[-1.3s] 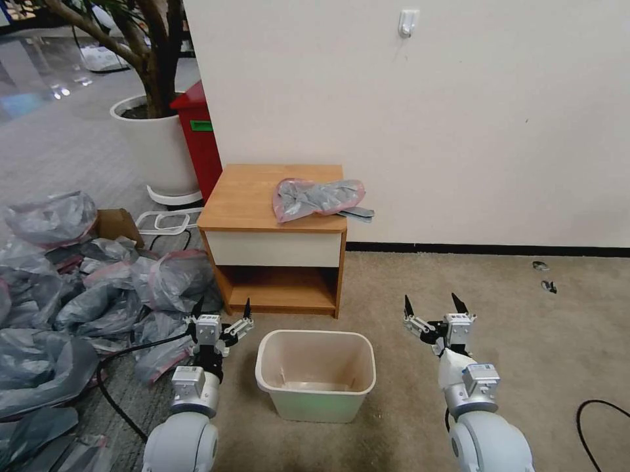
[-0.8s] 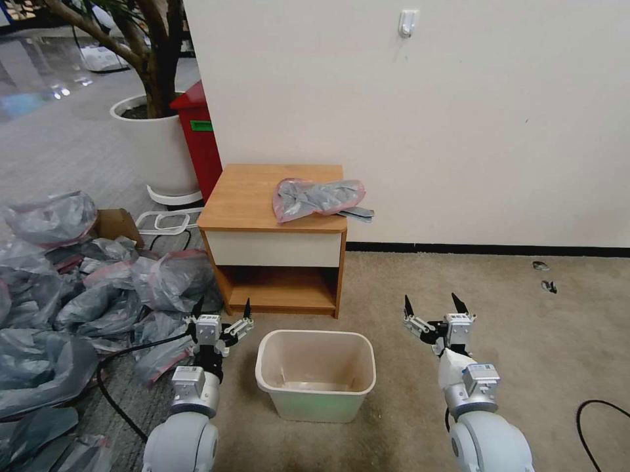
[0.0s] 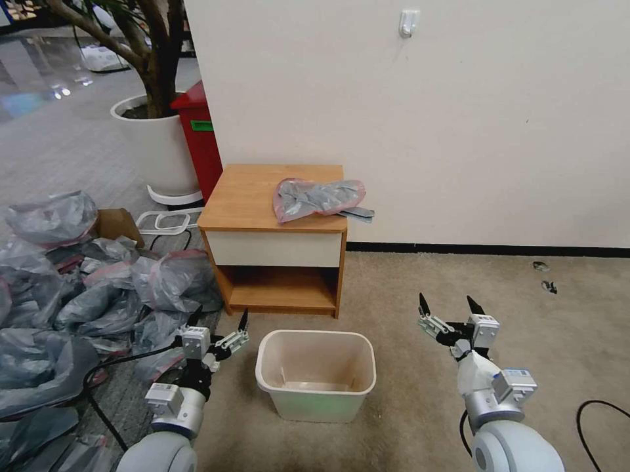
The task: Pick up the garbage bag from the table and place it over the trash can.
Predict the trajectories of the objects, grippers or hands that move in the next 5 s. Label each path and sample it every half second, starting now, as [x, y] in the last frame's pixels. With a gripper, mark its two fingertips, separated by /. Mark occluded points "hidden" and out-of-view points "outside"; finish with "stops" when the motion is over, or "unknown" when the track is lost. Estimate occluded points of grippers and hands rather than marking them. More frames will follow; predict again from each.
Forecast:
gray garbage bag with pink rim: [319, 200] [319, 200] [319, 200] [319, 200] [319, 200] [319, 200] [319, 199] [317, 201] [309, 227] [297, 282] [284, 338]
robot's left gripper: [204, 308]/[248, 311] [195, 301]/[240, 303] [189, 299]/[236, 301] [190, 298]/[237, 300] [187, 300]/[234, 301] [179, 303]/[227, 303] [178, 306]/[226, 305] [178, 306]/[226, 306] [173, 298]/[222, 295] [123, 269]/[178, 261] [132, 274]/[185, 266]
robot's right gripper: [468, 299]/[421, 295] [439, 292]/[401, 284] [425, 285]/[391, 275] [406, 240]/[384, 221] [385, 233]/[370, 208] [376, 229]/[363, 205] [362, 216]/[356, 204] [360, 209]/[360, 209] [349, 217]/[349, 217] [333, 278]/[333, 278] [331, 336]/[330, 336]

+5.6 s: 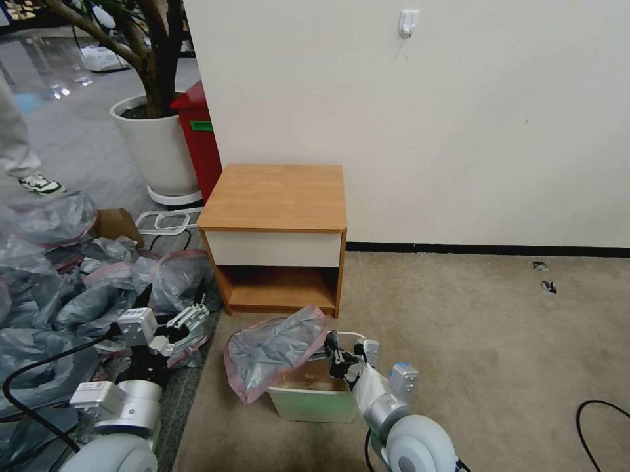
gray garbage bag with pink rim: [277, 352] [277, 353] [273, 354] [279, 356] [286, 357] [291, 357] [287, 349] [281, 340] [275, 330] [279, 329] [280, 333]
cream plastic trash can: [315, 376] [315, 376] [315, 376] [315, 376] [315, 376] [315, 376] [311, 366] [306, 355] [300, 343] [303, 343] [303, 347]
robot's left gripper: [153, 287]/[204, 282] [167, 293]/[216, 290] [195, 294]/[240, 298] [227, 324]/[264, 328] [232, 338]/[269, 345] [247, 343]/[278, 349] [262, 346]/[275, 348] [260, 342]/[263, 342] [246, 313]/[250, 313] [251, 310]/[255, 311] [253, 313]/[257, 313]
robot's right gripper: [325, 341]/[325, 341] [342, 339]/[323, 338] [361, 337]/[324, 335] [390, 320]/[350, 317] [406, 325]/[366, 318] [414, 326]/[374, 319] [416, 327]/[375, 320] [408, 323]/[367, 316] [336, 348]/[296, 358] [335, 337]/[298, 341] [328, 337]/[293, 340]

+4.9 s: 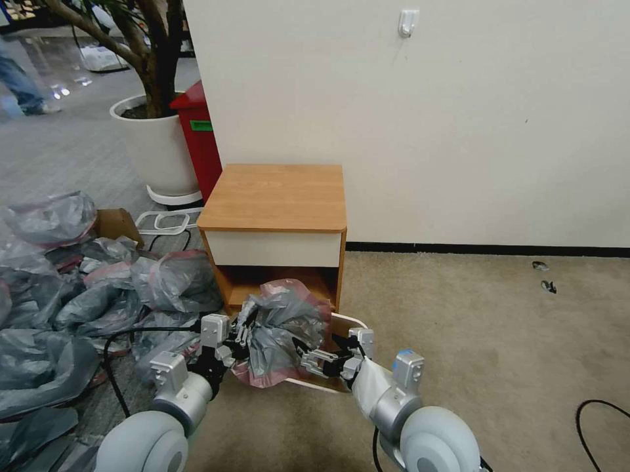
gray garbage bag with pink rim: [281, 332] [280, 333] [278, 332] [275, 332] [288, 327] [305, 320] [306, 317] stops
cream plastic trash can: [303, 347] [303, 348] [302, 347] [300, 347] [300, 344] [300, 341] [302, 336] [299, 331] [295, 325] stops
robot's left gripper: [253, 312]/[257, 312] [254, 313]/[257, 314] [251, 312]/[254, 312] [249, 313]/[252, 314] [251, 312]/[254, 313] [247, 305]/[250, 305] [248, 300]/[251, 300] [247, 298]/[250, 298] [238, 304]/[241, 303] [240, 296]/[243, 296] [242, 299]/[245, 299]
robot's right gripper: [330, 337]/[293, 340] [319, 334]/[300, 336] [309, 335]/[309, 335] [307, 334]/[307, 334] [352, 300]/[352, 300] [380, 305]/[380, 305] [389, 317]/[378, 321] [412, 317]/[379, 326] [421, 305]/[382, 300] [342, 334]/[308, 325] [325, 340]/[289, 334]

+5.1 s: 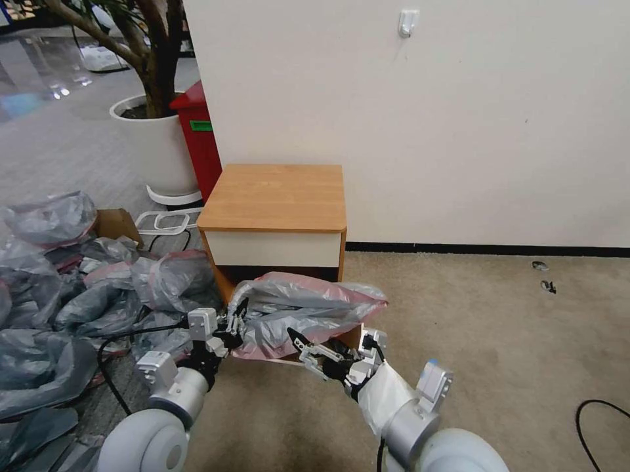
gray garbage bag with pink rim: [304, 315] [310, 318] [310, 318] [307, 319] [305, 321] [302, 323] [302, 321] [301, 320] [300, 323] [298, 333] [295, 344]
cream plastic trash can: [297, 324] [303, 328] [303, 328] [300, 325] [297, 322] [294, 319] [297, 312] [300, 306] [300, 304] [297, 310] [294, 315]
robot's right gripper: [325, 337]/[290, 331] [319, 334]/[287, 327] [308, 329]/[294, 325] [301, 325]/[301, 325] [289, 339]/[289, 339] [283, 363]/[282, 363] [288, 372]/[288, 372] [316, 355]/[316, 355] [335, 351]/[330, 353] [369, 355]/[342, 373] [432, 295]/[387, 312]

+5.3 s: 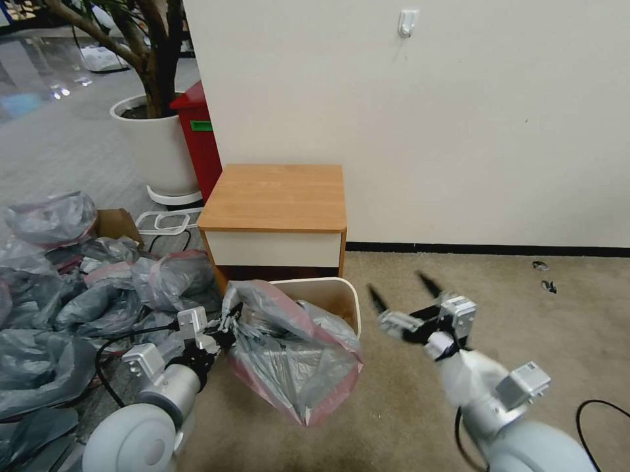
gray garbage bag with pink rim: [293, 350] [293, 350] [294, 351] [301, 343] [307, 335] [314, 326] [314, 321] [311, 321] [308, 324] stops
cream plastic trash can: [292, 319] [292, 319] [294, 320] [298, 321] [302, 322] [306, 324] stops
robot's left gripper: [239, 306]/[241, 305] [239, 306]/[242, 305] [241, 306]/[243, 306] [241, 307]/[243, 306] [244, 308]/[247, 308] [248, 307]/[251, 307] [256, 301]/[259, 301] [251, 299]/[254, 298] [246, 298]/[249, 297] [250, 296]/[253, 293] [256, 300]/[259, 297]
robot's right gripper: [413, 276]/[367, 289] [363, 312]/[324, 348] [352, 316]/[327, 347] [343, 323]/[338, 329] [360, 301]/[360, 301] [379, 289]/[379, 289] [376, 303]/[376, 303] [378, 310]/[378, 310] [370, 323]/[370, 323] [364, 324]/[364, 324] [362, 320]/[362, 320]

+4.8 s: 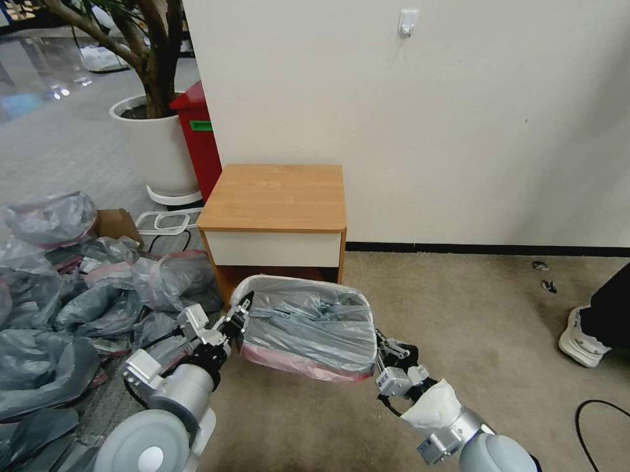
gray garbage bag with pink rim: [305, 328] [315, 325] [322, 323] [323, 325] [321, 317] [314, 293] [307, 268] [310, 301] [306, 340] [308, 351] [311, 352]
cream plastic trash can: [304, 325] [314, 322] [321, 320] [323, 322] [323, 314] [322, 291] [321, 268] [316, 301] [306, 340] [308, 353] [311, 354]
robot's left gripper: [254, 298]/[256, 296] [260, 307]/[263, 305] [269, 306]/[272, 303] [273, 304]/[275, 300] [269, 304]/[272, 300] [265, 304]/[268, 300] [255, 296]/[256, 295] [254, 312]/[255, 311] [254, 321]/[257, 321] [259, 320]/[261, 321] [263, 321]/[265, 321]
robot's right gripper: [359, 326]/[359, 326] [372, 310]/[372, 311] [369, 315]/[369, 315] [365, 320]/[365, 320] [371, 323]/[370, 325] [377, 313]/[373, 330] [400, 308]/[385, 340] [463, 285]/[424, 309] [379, 253]/[346, 275] [317, 323]/[313, 329] [305, 345]/[305, 345]

